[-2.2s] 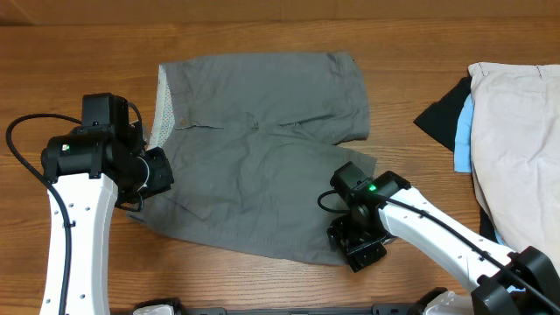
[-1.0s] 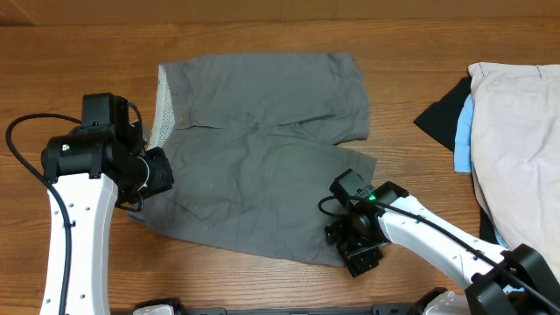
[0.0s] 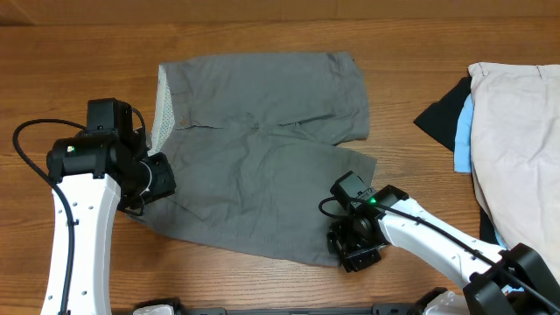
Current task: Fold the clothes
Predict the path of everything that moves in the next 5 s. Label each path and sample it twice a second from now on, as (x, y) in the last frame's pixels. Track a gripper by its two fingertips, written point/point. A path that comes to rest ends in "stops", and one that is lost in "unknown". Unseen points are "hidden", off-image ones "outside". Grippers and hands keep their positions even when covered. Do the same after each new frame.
grey shorts: (259, 155) (259, 155) (259, 155) (259, 155) (259, 155) (259, 155) (259, 155) (265, 153) (273, 150) (268, 140) (269, 126)
robot's left gripper: (157, 193)/(171, 187) (152, 194)/(175, 183) (154, 216)/(178, 201) (132, 233)/(155, 210) (134, 232)/(153, 207) (145, 226)/(149, 221) (137, 228)/(150, 212) (156, 224)/(156, 223) (161, 215)/(161, 215) (148, 203)/(148, 203) (145, 168)/(145, 168)
robot's right gripper: (333, 254)/(342, 270) (337, 263)/(337, 263) (338, 263)/(338, 263) (338, 263)/(338, 263) (338, 263)/(338, 263) (338, 260)/(338, 260) (339, 257)/(339, 257) (339, 255)/(339, 255) (373, 247)/(373, 247) (379, 190)/(379, 190) (378, 116)/(378, 117)

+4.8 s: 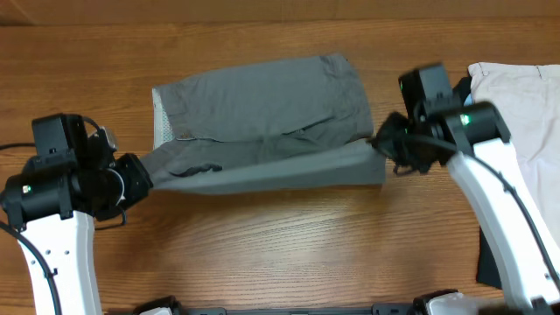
grey shorts: (268, 129) (272, 120) (271, 116) stops
robot's left gripper: (146, 184)/(146, 184) (146, 146)/(146, 145) (158, 110)/(158, 110) (166, 115)/(166, 115) (160, 101)/(161, 100) (143, 89)/(161, 78) (168, 106)/(168, 106) (177, 135)/(177, 135) (170, 134)/(174, 132) (143, 146)/(163, 135) (158, 150)/(173, 142)
robot's right gripper: (386, 147)/(386, 147) (371, 78)/(371, 78) (359, 68)/(359, 68) (350, 59)/(350, 59) (346, 60)/(347, 60) (336, 44)/(358, 52) (358, 89)/(368, 91) (351, 122)/(366, 124) (353, 112)/(373, 116) (342, 100)/(377, 107) (318, 106)/(351, 110)

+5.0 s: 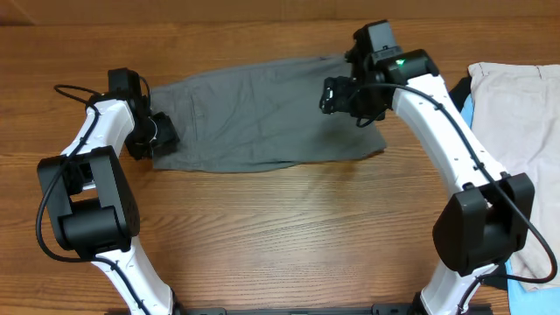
grey shorts: (267, 115) (268, 115) (267, 116) (259, 113) (259, 113) (264, 114) (276, 115) (287, 116) (285, 116) (297, 120) (302, 121)
robot's left gripper: (156, 151)/(174, 141) (169, 146)/(169, 145) (160, 119)/(160, 119) (163, 82)/(163, 82) (174, 86)/(175, 86) (175, 75)/(175, 75) (221, 77)/(222, 77) (267, 81)/(269, 81) (295, 86)/(295, 86) (318, 87)/(318, 87) (330, 79)/(336, 79)
robot's right gripper: (319, 106)/(353, 110) (310, 108)/(344, 111) (298, 116)/(303, 116) (246, 144)/(246, 144) (232, 172)/(232, 172) (322, 117)/(322, 117) (383, 115)/(383, 115) (383, 126)/(383, 126) (381, 132)/(381, 133) (375, 138)/(376, 138) (373, 139)/(374, 139)

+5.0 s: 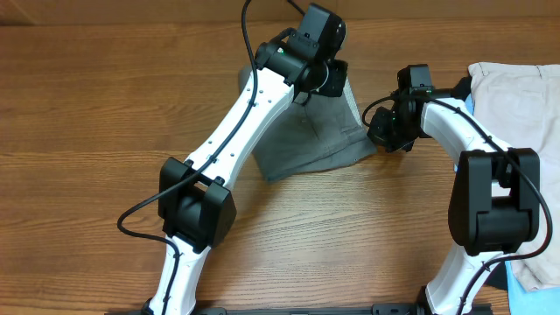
grey shorts: (303, 121) (303, 121) (303, 121) (303, 121) (303, 121) (303, 121) (303, 121) (303, 121) (303, 121) (297, 125) (253, 129)
robot's left gripper: (331, 76)/(339, 78) (301, 66)/(301, 66) (299, 80)/(299, 80) (305, 82)/(305, 82) (326, 43)/(326, 43) (334, 64)/(334, 64) (334, 48)/(334, 48) (288, 105)/(290, 105) (289, 148)/(291, 148) (262, 168)/(263, 168) (166, 120)/(178, 117)
robot's right gripper: (373, 139)/(374, 139) (383, 118)/(383, 119) (353, 131)/(354, 131) (353, 148)/(353, 148) (353, 148)/(353, 148) (354, 157)/(355, 157) (384, 91)/(420, 111) (410, 88)/(448, 110) stops

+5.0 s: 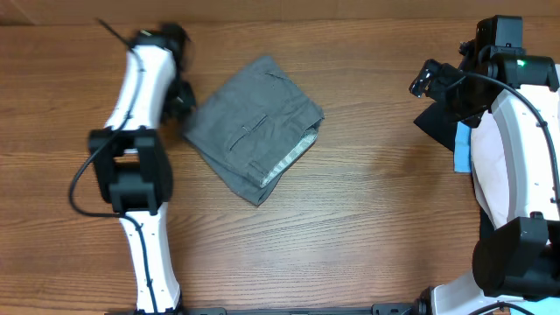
grey shorts: (253, 129) (253, 129) (253, 129) (253, 129) (251, 128) (239, 110) (232, 100) stops
robot's left gripper: (166, 120)/(178, 117) (233, 106)/(244, 104) (288, 164)/(299, 167) (279, 191)/(285, 193) (265, 191)/(269, 193) (221, 166)/(223, 167) (191, 133)/(207, 134) (178, 131)/(213, 120) (191, 145)/(227, 128) (189, 147)/(225, 130) (190, 157)/(224, 139)

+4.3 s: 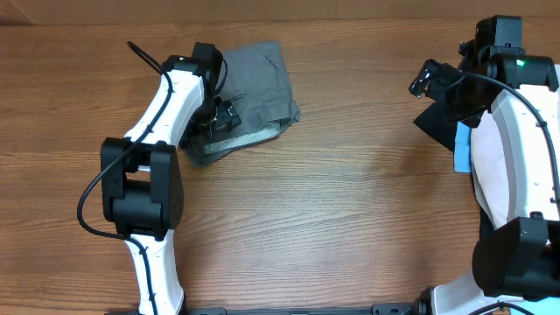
grey shorts: (232, 100) (231, 103) (231, 105) (230, 108) (228, 111) (228, 111) (227, 114) stops
robot's left gripper: (191, 145)/(227, 128) (190, 154)/(225, 138) (188, 158)/(222, 140) (179, 159)/(217, 148) (173, 150)/(211, 137) (178, 156)/(214, 142) (191, 153)/(209, 145) (175, 157)/(212, 145) (176, 156)/(213, 145) (187, 155)/(214, 146) (174, 147)/(212, 136)

